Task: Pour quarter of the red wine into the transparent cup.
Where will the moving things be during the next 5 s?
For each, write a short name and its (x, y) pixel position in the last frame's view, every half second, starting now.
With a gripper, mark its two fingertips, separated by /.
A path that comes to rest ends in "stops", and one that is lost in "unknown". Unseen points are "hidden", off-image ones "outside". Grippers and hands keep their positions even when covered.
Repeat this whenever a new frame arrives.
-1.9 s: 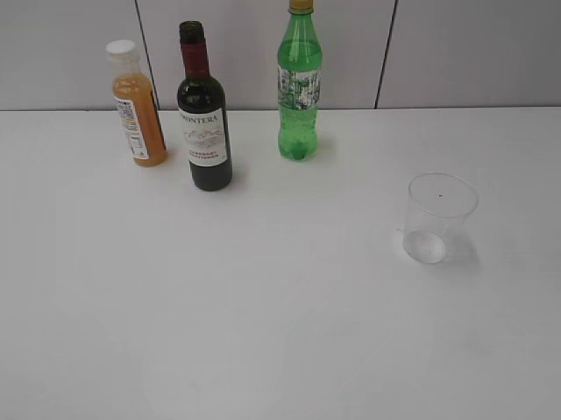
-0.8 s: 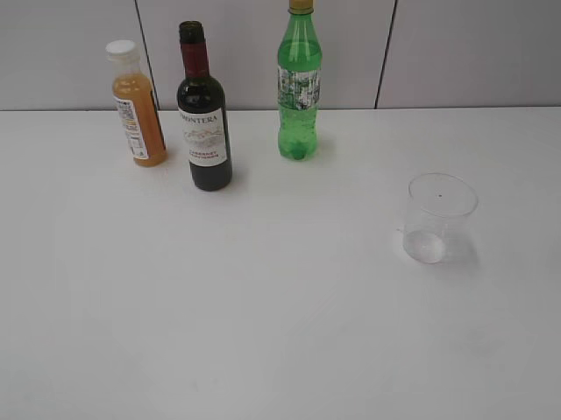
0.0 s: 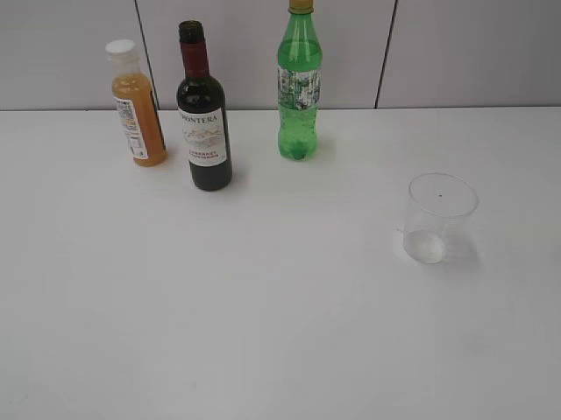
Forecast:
robot's right gripper: outside outside outside outside outside (514, 170)/outside (477, 202)/(535, 184) (446, 243)/(494, 220) (437, 255)/(483, 236) (425, 254)/(468, 236) (414, 258)/(458, 237)

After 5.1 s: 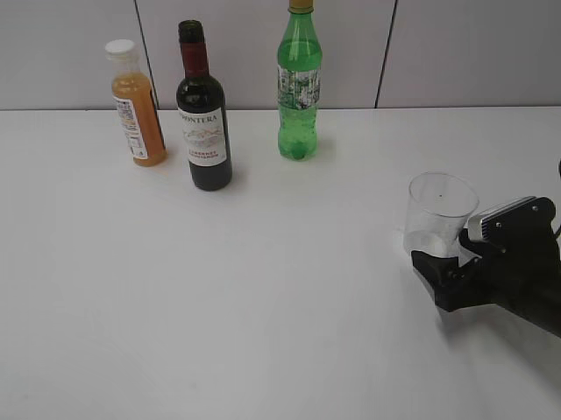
transparent plastic cup: (437, 216) (437, 215) (437, 213) (436, 211) (421, 196) (399, 174) (335, 185) (250, 214) (232, 209) (240, 225) (246, 230)
robot's right gripper: (413, 258)/(456, 237) (400, 251)/(441, 229) (392, 239)/(431, 218) (391, 239)/(424, 221) (396, 226)/(428, 208) (362, 204)/(388, 178) (247, 213)/(261, 176) (225, 262)/(236, 221) (206, 248)/(215, 211) (222, 276)/(227, 239) (228, 280)/(234, 236)

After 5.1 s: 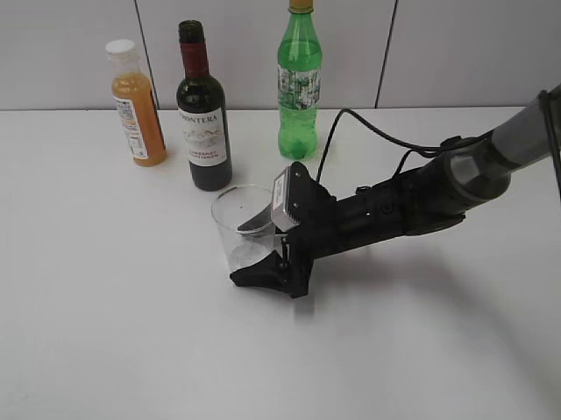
robot's right gripper: (234, 282)/(239, 239) (298, 269)/(298, 229) (348, 153)/(363, 116) (523, 54)/outside (527, 79)/outside outside outside outside outside stops

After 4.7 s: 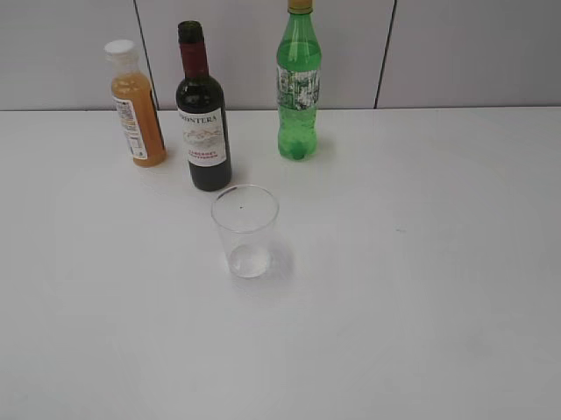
robot's left gripper: outside outside outside outside outside outside/(55, 74) (73, 95)/(121, 108) (125, 112)/(166, 124) (156, 115)/(193, 130) (178, 119)/(215, 133) (183, 113)/(220, 127)

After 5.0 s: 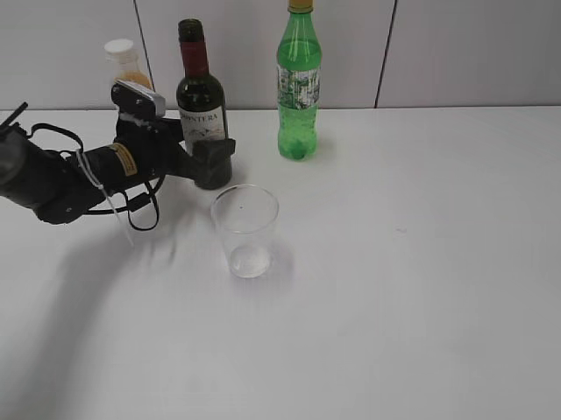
red wine bottle: (203, 115) (202, 112) (200, 109) (196, 106) (199, 79) (165, 79) (98, 115) (101, 152) (111, 158) (117, 161) (119, 164)
robot's left gripper: (185, 113)/(222, 126) (193, 108)/(229, 121) (197, 109)/(226, 119) (193, 108)/(222, 116) (200, 75)/(230, 89) (168, 67)/(202, 80) (84, 121)/(127, 133) (74, 157)/(121, 174) (60, 163)/(106, 189) (68, 150)/(107, 184) (76, 142)/(111, 179)

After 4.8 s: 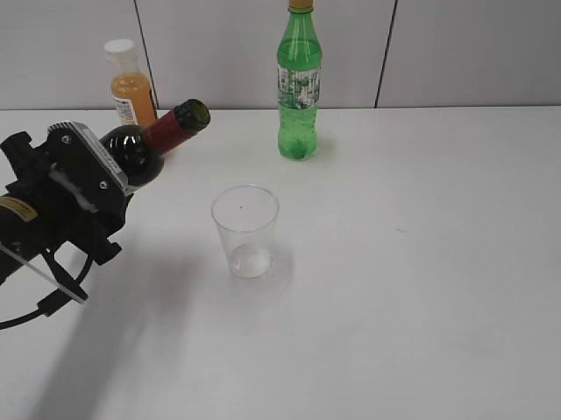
red wine bottle: (119, 164) (118, 163) (117, 163) (115, 163) (115, 164) (115, 166) (115, 167) (119, 159) (120, 153) (122, 138) (123, 118)
robot's left gripper: (69, 148)/(105, 185) (75, 140)/(106, 179) (76, 138)/(99, 181) (65, 130)/(86, 174) (67, 129)/(83, 174) (67, 129)/(83, 174) (68, 129)/(82, 174) (71, 115)/(87, 160) (72, 111)/(88, 156) (74, 115)/(96, 159) (113, 129)/(151, 161)

